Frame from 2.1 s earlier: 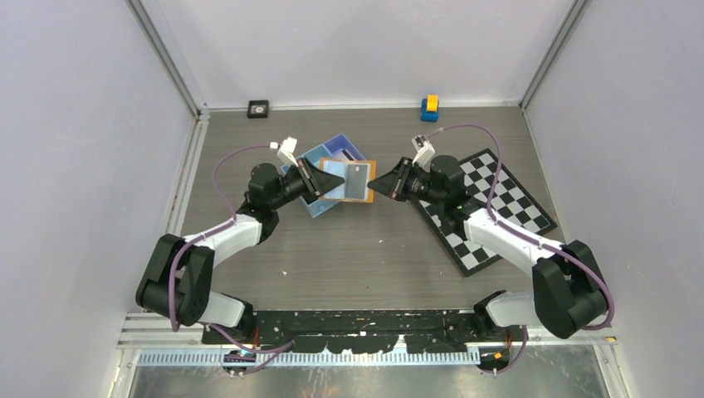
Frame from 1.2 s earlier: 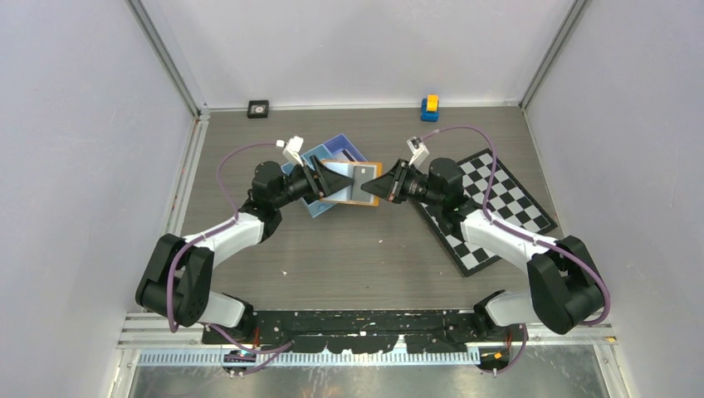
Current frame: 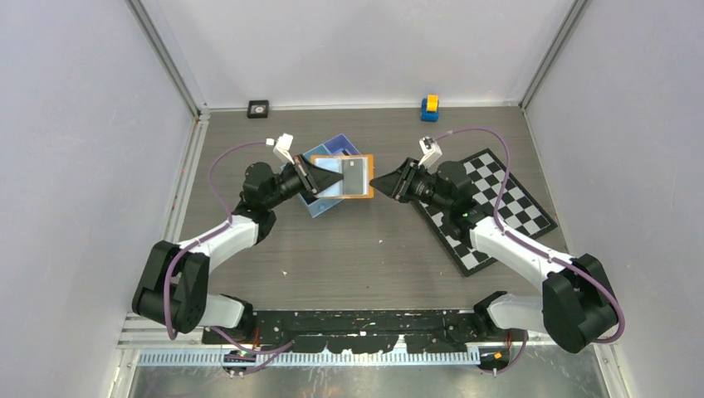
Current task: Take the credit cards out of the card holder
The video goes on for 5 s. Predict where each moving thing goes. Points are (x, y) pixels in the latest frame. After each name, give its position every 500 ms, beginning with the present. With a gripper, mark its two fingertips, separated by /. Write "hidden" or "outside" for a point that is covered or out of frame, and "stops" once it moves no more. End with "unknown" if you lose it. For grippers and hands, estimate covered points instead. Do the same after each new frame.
orange card holder: (342, 177) (344, 176) (348, 178) (354, 182) (355, 185) (354, 188) (358, 190) stops
dark grey credit card: (353, 177) (355, 176) (358, 178) (361, 182) (361, 185) (361, 188) (360, 191) (357, 192) stops
robot's left gripper: (340, 175)/(341, 174) (342, 174)/(342, 174) (344, 176)/(345, 176) (352, 180)/(353, 180) (349, 186)/(360, 184) (357, 189)/(372, 188) (349, 191)/(363, 189) (344, 184)/(349, 182) (349, 181)/(351, 180) stops
robot's right gripper: (371, 182)/(374, 183) (368, 184)/(374, 185) (368, 186)/(374, 187) (360, 191)/(365, 192) (368, 193)/(369, 193) (366, 197)/(367, 197) (373, 199)/(374, 199) (372, 200)/(374, 200) (368, 198)/(369, 198) (370, 197)/(371, 197) (368, 193)/(380, 193)

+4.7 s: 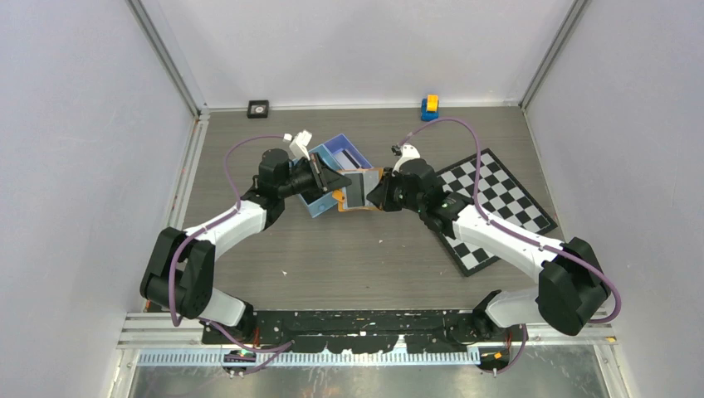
orange card holder: (360, 189) (362, 190) (364, 186) (367, 182) (371, 181) (371, 182) (368, 186) (365, 185) (359, 183) (341, 182) (314, 181)
dark grey credit card: (354, 190) (352, 191) (354, 188) (356, 184) (360, 182) (359, 182) (359, 184) (363, 183) (369, 181) (371, 178) (359, 175)
robot's left gripper: (350, 181)/(351, 181) (346, 182)/(348, 182) (345, 180)/(346, 180) (351, 175)/(352, 175) (355, 173)/(355, 173) (355, 171)/(355, 170) (355, 172)/(355, 172) (353, 173)/(353, 172) (346, 170)/(346, 169) (328, 168)/(328, 167) (293, 175)/(293, 174)
robot's right gripper: (369, 197)/(371, 197) (375, 188)/(390, 188) (370, 189)/(379, 188) (368, 180)/(374, 182) (366, 180)/(368, 181) (367, 179)/(367, 179) (368, 182)/(368, 182) (371, 180)/(371, 180) (377, 176)/(377, 176) (381, 176)/(381, 176) (371, 162)/(371, 162)

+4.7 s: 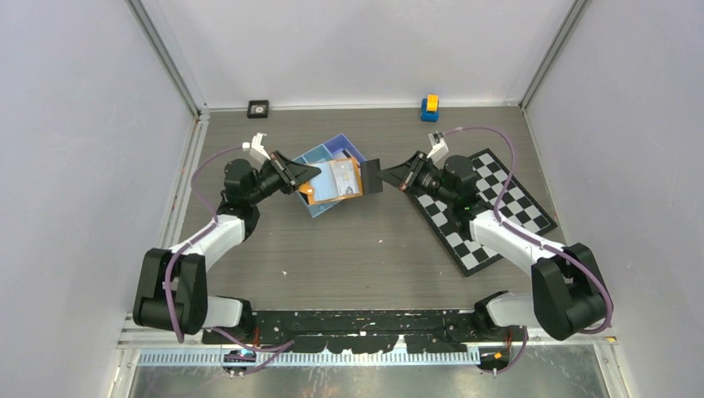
orange card holder: (332, 181) (303, 181) (274, 181) (275, 182) (276, 183) (278, 184) (305, 176) (338, 180) (349, 183) stops
dark grey credit card: (371, 176) (352, 174) (334, 172) (333, 173) (333, 175) (332, 177) hidden hidden hidden hidden hidden
robot's left gripper: (318, 170)/(319, 169) (285, 175)/(286, 174) (256, 179)/(257, 178) (247, 184)/(248, 182) (248, 183)/(249, 182) (257, 182)/(258, 181) (284, 170)/(285, 170) (322, 169)/(323, 169) (333, 172)/(334, 172) (339, 176)/(343, 173) (349, 183)/(350, 182)
robot's right gripper: (379, 173)/(379, 173) (363, 165)/(363, 165) (339, 168)/(339, 168) (317, 179)/(317, 179) (308, 184)/(309, 184) (323, 183)/(334, 183) (352, 191)/(373, 188) (365, 184)/(382, 184) (365, 183)/(369, 183) stops

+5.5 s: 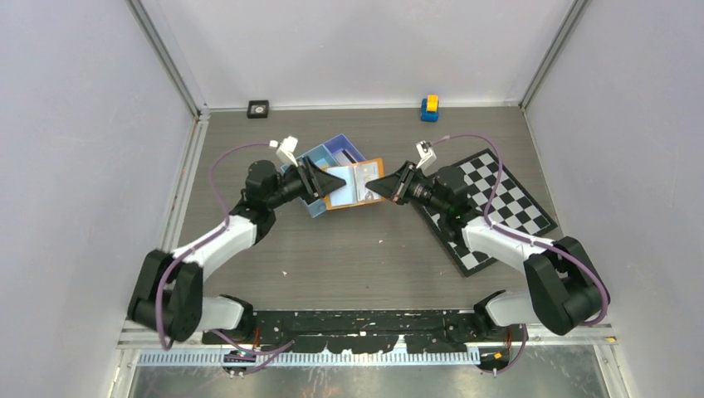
orange card holder: (354, 184) (366, 179) (360, 177) (359, 175) (355, 172) (354, 173) (354, 175) (355, 175) (357, 173) stops
robot's left gripper: (338, 182)/(344, 180) (336, 181)/(340, 181) (355, 188)/(359, 188) (360, 186)/(362, 186) (361, 179)/(361, 179) (357, 180)/(357, 179) stops

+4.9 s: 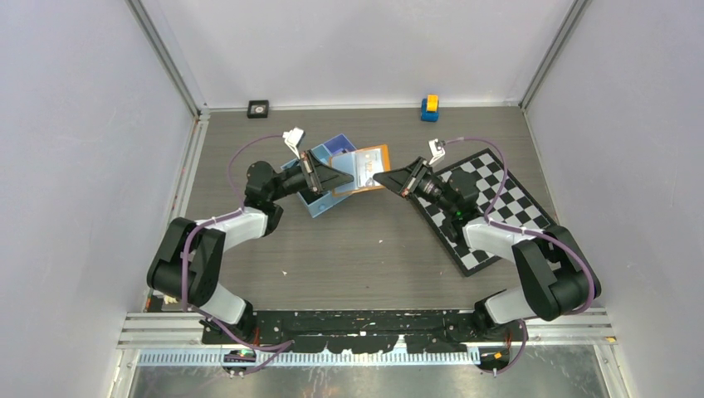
orange card holder: (361, 170) (361, 169) (358, 170) (355, 169) (352, 169) (351, 169) stops
robot's right gripper: (375, 176)/(375, 176) (375, 176)/(375, 176) (368, 179)/(368, 180) (367, 176)/(367, 176) (365, 174)/(365, 174) (363, 177)/(363, 177) stops

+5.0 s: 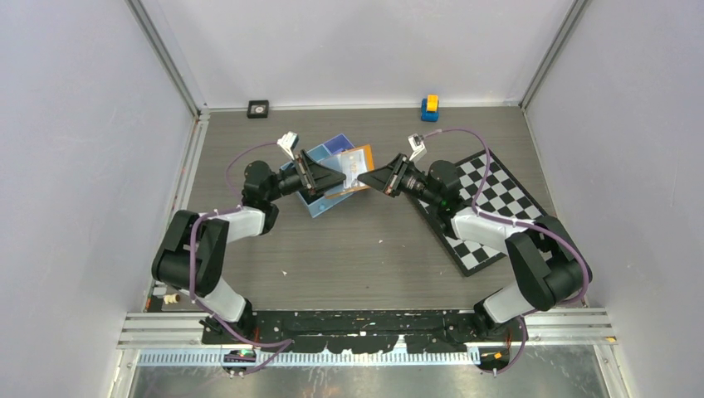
orange card holder: (347, 171) (345, 178) (346, 180) (348, 182) (349, 183) (349, 176) (350, 178) (351, 179) (354, 174) (356, 183) (356, 188)
robot's left gripper: (345, 179)/(346, 175) (342, 183)/(344, 180) (342, 183)/(343, 181) (344, 183)/(345, 180) (344, 184)/(345, 181) (347, 178)/(347, 177) (349, 177)/(349, 176) (349, 181)/(350, 180) (353, 176)/(354, 175) (358, 186)/(359, 185) (358, 190)/(358, 189)

